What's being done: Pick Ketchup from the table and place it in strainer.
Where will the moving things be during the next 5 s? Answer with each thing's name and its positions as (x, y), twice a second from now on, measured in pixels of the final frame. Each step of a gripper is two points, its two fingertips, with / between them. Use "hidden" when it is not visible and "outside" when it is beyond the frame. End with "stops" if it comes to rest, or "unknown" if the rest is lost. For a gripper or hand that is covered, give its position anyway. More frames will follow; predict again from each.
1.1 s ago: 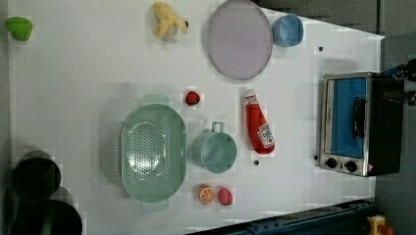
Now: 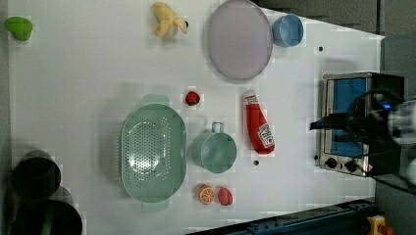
red ketchup bottle: (259, 125) (259, 125) (259, 125) (265, 125) (276, 126) (286, 126) (321, 119) (271, 131) (208, 147) (169, 148) (147, 155)
black robot gripper: (310, 127)/(334, 138) (287, 130)/(308, 136) (263, 133)/(282, 135) (259, 135)/(275, 135) (267, 136)/(283, 136) (275, 136)/(290, 136) (307, 132)/(322, 136) (255, 147)/(274, 155) (192, 160)/(209, 166) (158, 159)/(175, 163) (151, 157)/(173, 161)

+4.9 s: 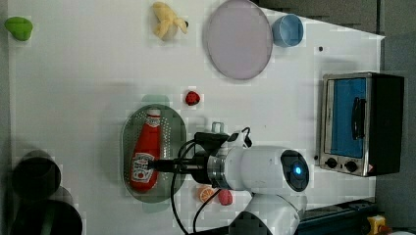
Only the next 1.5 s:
black robot gripper: (148, 165)/(167, 166) (180, 130)/(205, 139) (285, 87)/(304, 109) (376, 78)/(381, 111)

